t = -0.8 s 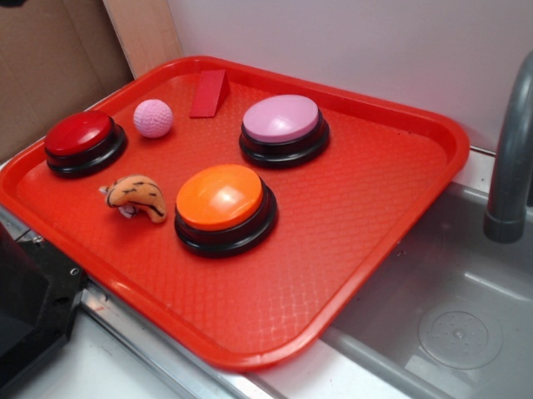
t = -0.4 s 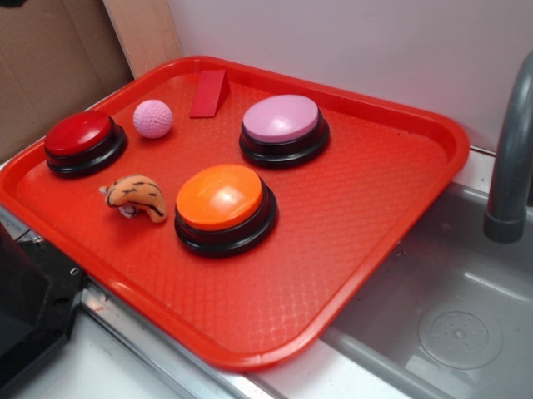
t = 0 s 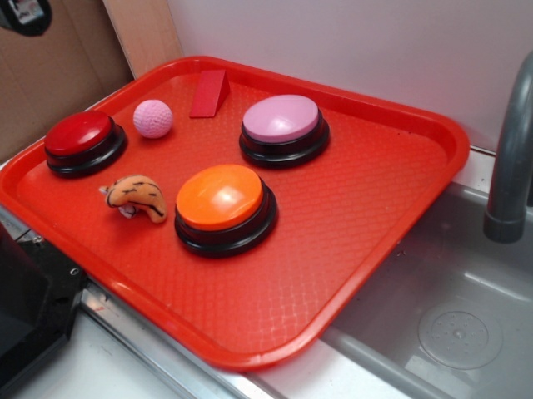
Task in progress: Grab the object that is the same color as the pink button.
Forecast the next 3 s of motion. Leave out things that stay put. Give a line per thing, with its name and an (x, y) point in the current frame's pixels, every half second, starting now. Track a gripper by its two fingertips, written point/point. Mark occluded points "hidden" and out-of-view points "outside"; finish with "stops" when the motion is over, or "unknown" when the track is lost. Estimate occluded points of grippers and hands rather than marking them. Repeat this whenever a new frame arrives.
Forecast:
pink ball: (153, 119) (153, 119) (153, 120) (153, 122) (153, 125) (136, 67) (126, 32)
robot's right gripper: (2, 25)/(37, 39) (64, 42)/(93, 58) (112, 70)/(137, 89) (141, 114)/(165, 133) (147, 133)/(168, 151) (141, 111)/(161, 122) (129, 25)/(156, 21)

